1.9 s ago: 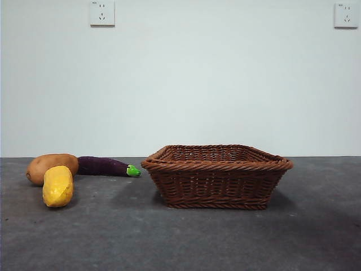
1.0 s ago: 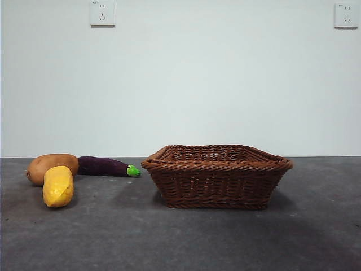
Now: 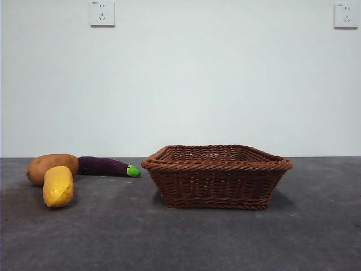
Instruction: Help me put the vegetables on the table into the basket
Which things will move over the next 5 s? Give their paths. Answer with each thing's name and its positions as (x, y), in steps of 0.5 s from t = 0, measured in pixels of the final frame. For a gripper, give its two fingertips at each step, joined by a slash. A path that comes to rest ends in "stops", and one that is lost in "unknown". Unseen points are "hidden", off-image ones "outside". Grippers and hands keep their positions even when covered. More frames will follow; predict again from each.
brown wicker basket: (217, 176) (217, 176) (217, 176) (217, 176) (217, 176) (217, 176) (221, 175) (247, 99) (272, 29) stops
left gripper: outside outside outside outside outside outside outside outside (37, 73)/(91, 50) (29, 157)/(86, 144) (26, 190)/(86, 181)
right gripper: outside outside outside (356, 36)/(360, 54) (285, 91)/(315, 110) (240, 149)/(283, 161) (245, 163)/(265, 167) outside outside outside (283, 11)/(293, 11)

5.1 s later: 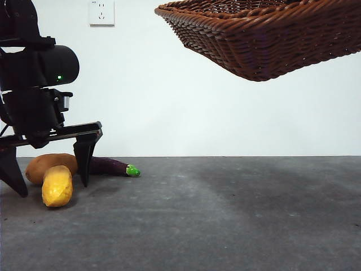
brown wicker basket: (274, 30) (274, 33) (272, 58) (234, 101) (196, 120) (196, 126) (205, 110) (236, 72) (261, 45) stops
yellow corn cob: (58, 186) (57, 185) (54, 69) (73, 15) (173, 62) (199, 107) hidden hidden hidden hidden hidden
left gripper: (25, 196)/(86, 187) (45, 185)/(76, 187) (42, 66)/(76, 71) (69, 8)/(101, 11) (159, 62)/(201, 60) (182, 107)/(232, 109) (159, 88)/(209, 79) (76, 20)/(117, 7) (30, 105)/(68, 106) (35, 160)/(72, 164) (39, 168)/(66, 176)
right gripper: (283, 11)/(293, 11) (283, 14)/(293, 14) (282, 40)/(292, 40) (242, 81)/(253, 81) (210, 93)/(221, 93) (214, 94)/(225, 93) (222, 86)/(233, 85) (248, 55)/(258, 55) (280, 30)/(290, 30) (279, 32)/(289, 33) (279, 33)/(289, 33)

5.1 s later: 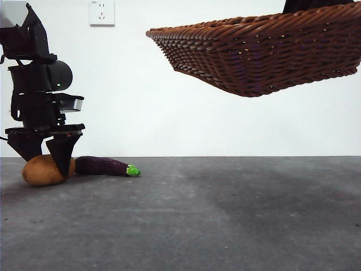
brown wicker basket: (262, 47) (249, 93) (230, 107) (224, 106) (255, 99) (278, 60) (277, 60) (276, 58) (277, 57) (277, 54) (279, 55)
brown potato: (49, 170) (97, 48) (156, 9) hidden (232, 85) (261, 41) (263, 40) (263, 38) (264, 37) (264, 33) (263, 33)
purple eggplant: (104, 167) (104, 167) (104, 167) (104, 167) (104, 167) (104, 167) (104, 167) (104, 167) (104, 167) (104, 167) (108, 154)
left gripper: (39, 168)/(65, 177) outside (158, 26)/(190, 26) (183, 89)/(222, 89) (85, 19)/(122, 2) (86, 108)/(123, 94) (84, 148)/(119, 134) (92, 146)/(114, 134) (97, 148)/(103, 134) (95, 170)/(101, 161) (96, 161)/(101, 153)
right gripper: (279, 33)/(289, 33) (261, 77)/(271, 78) (240, 90)/(250, 90) (237, 88)/(247, 88) (266, 82)/(276, 83) (293, 42)/(303, 42) (293, 42)/(303, 42) (292, 40)/(302, 41) (293, 39)/(302, 40) (291, 36)/(301, 36) (290, 35)/(299, 36)

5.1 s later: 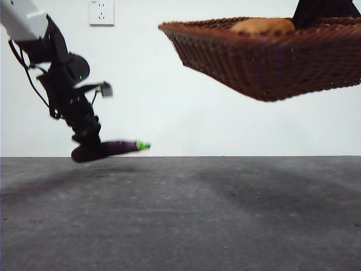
brown wicker basket: (280, 55) (279, 65) (250, 46) (237, 53) (241, 65) (302, 113) (307, 173) (308, 179) stops
brown potato: (262, 33) hidden hidden hidden hidden (283, 99) (291, 158) (294, 164) stops
purple eggplant: (109, 150) hidden hidden hidden hidden hidden (277, 160) (279, 164) stops
left gripper: (97, 158)/(102, 149) outside outside (197, 42)/(228, 34) outside outside outside outside outside outside outside
right gripper: (289, 35)/(299, 36) (287, 62)/(297, 62) (262, 51)/(272, 51) (248, 51)/(259, 51) (261, 59)/(271, 59) (322, 97)/(331, 98) (326, 160)/(335, 161) (323, 143)/(349, 155) outside outside outside

